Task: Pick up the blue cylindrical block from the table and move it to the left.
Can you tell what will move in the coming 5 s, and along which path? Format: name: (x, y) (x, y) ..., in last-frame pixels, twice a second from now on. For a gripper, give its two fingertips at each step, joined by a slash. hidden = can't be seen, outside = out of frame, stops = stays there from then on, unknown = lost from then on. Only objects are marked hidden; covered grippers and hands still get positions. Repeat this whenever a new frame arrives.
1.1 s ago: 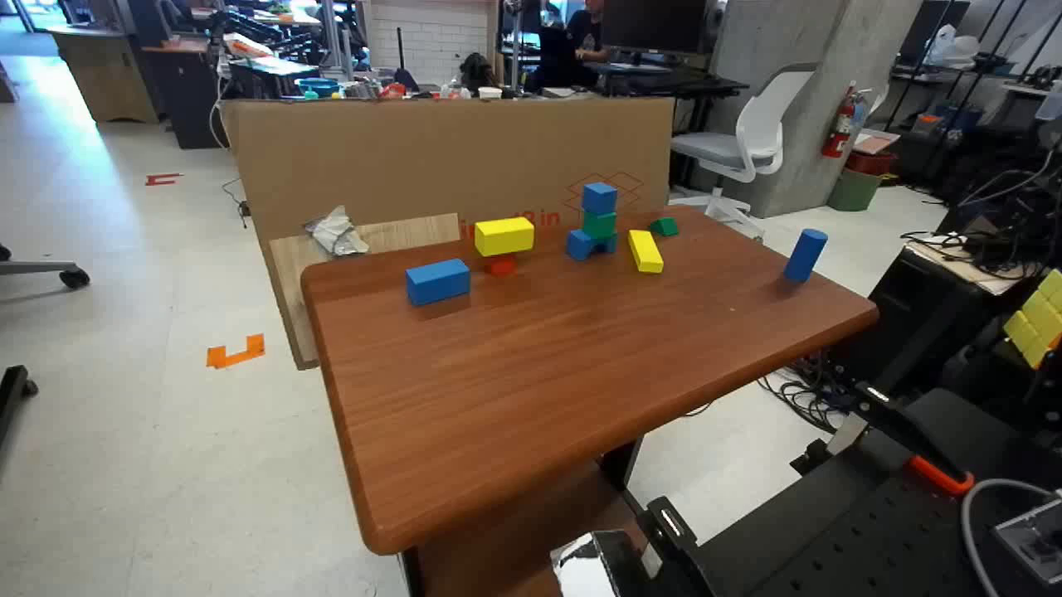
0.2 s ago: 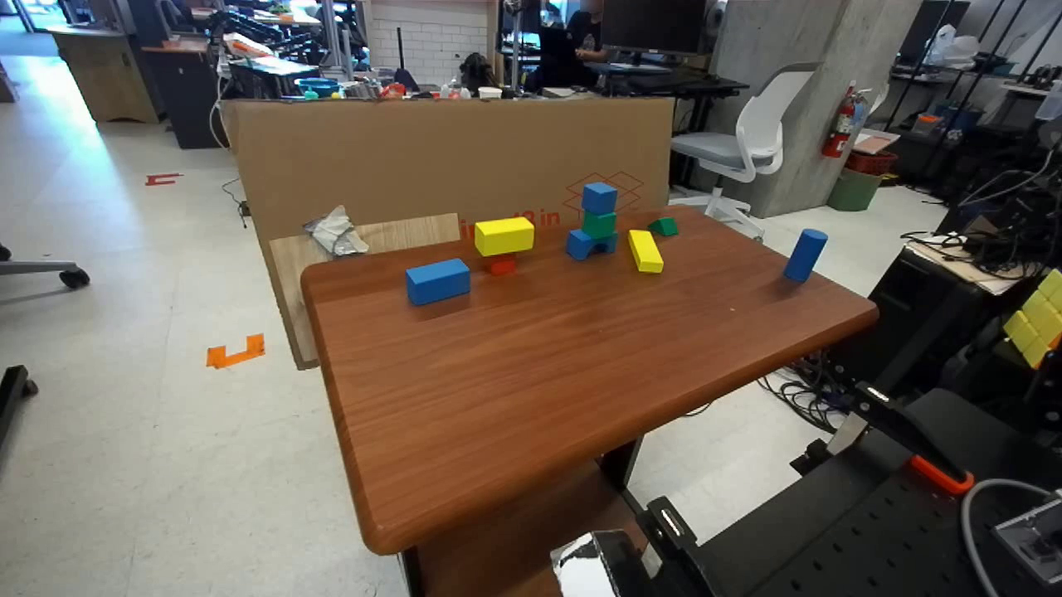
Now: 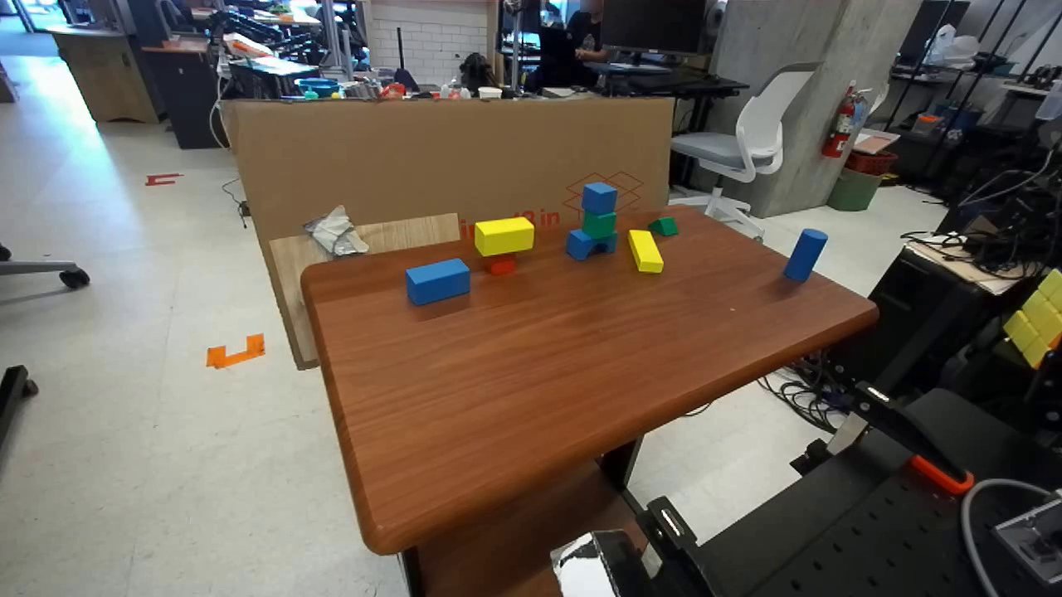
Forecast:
blue cylindrical block: (805, 255) (805, 255) (805, 255) (805, 255) (805, 255) (805, 255) (805, 255) (805, 255) (795, 237) (774, 212) (739, 229)
gripper: outside (1060, 63)/(1019, 63) (982, 163)/(948, 166) (921, 222)/(890, 230) (896, 245)/(865, 257) (882, 246)/(853, 264) (854, 252)/(818, 270) (832, 256)/(801, 271) (796, 248)/(783, 253) (782, 205)/(767, 207) (732, 191)/(716, 194)

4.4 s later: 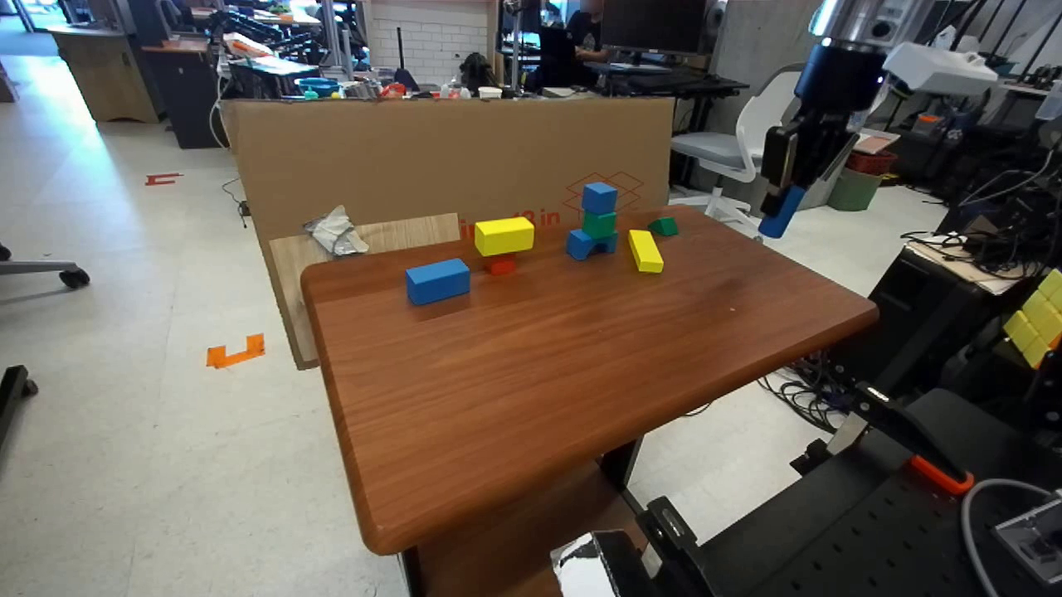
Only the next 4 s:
blue cylindrical block: (782, 209) (746, 225) (710, 242) (677, 260) (675, 303) (679, 317) (684, 327) stops
gripper: (784, 212)/(769, 215) (746, 192)/(729, 195) (689, 201)/(672, 204) (680, 259)/(664, 266) (678, 298)/(662, 308) (680, 311)/(666, 323) (688, 316)/(670, 336) (715, 233)/(681, 263) (778, 105)/(734, 113)

